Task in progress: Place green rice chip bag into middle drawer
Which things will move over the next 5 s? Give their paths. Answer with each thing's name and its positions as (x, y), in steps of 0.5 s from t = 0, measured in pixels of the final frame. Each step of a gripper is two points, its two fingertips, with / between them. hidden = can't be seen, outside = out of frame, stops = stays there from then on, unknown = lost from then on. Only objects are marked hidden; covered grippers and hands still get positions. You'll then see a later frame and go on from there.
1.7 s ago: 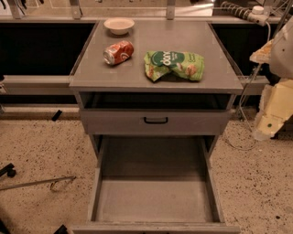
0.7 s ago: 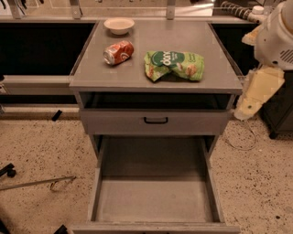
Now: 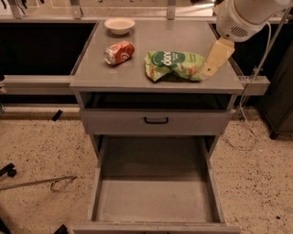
green rice chip bag: (174, 66) (174, 66) (174, 66) (174, 66) (174, 66) (174, 66) (174, 66) (174, 66) (174, 66) (182, 70) (190, 73)
robot gripper: (204, 77)/(215, 10) (183, 74)/(193, 14) (177, 74)/(186, 15) (171, 76)/(181, 20) (165, 79)/(174, 27) (164, 83)/(173, 35) (163, 85)/(171, 41) (163, 82)/(169, 47) (163, 74)/(167, 54) (173, 74)/(176, 55) (184, 75)/(186, 56)

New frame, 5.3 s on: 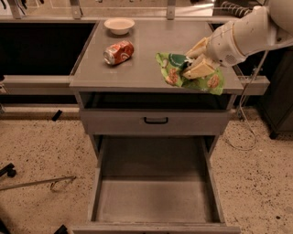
green rice chip bag: (190, 74) (186, 89) (183, 116) (179, 121) (168, 137) (140, 169) (124, 203) (129, 197) (134, 192) (139, 188) (142, 188)
robot gripper: (184, 75)/(186, 56) (182, 91)/(182, 71) (182, 119)/(180, 97) (179, 124)/(177, 103) (168, 141)/(167, 119) (138, 174)/(139, 153) (122, 208)/(123, 187) (126, 201)/(128, 183) (130, 194)/(133, 178) (134, 189)/(138, 176) (137, 188)/(141, 176)

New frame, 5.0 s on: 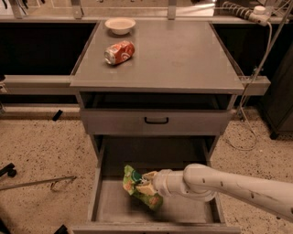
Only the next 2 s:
green rice chip bag: (142, 188) (141, 192) (141, 193) (141, 194) (140, 196)
robot gripper: (137, 188)/(141, 176) (134, 192)/(139, 181) (134, 194)/(138, 182) (134, 198)/(142, 180) (132, 209)/(151, 172)

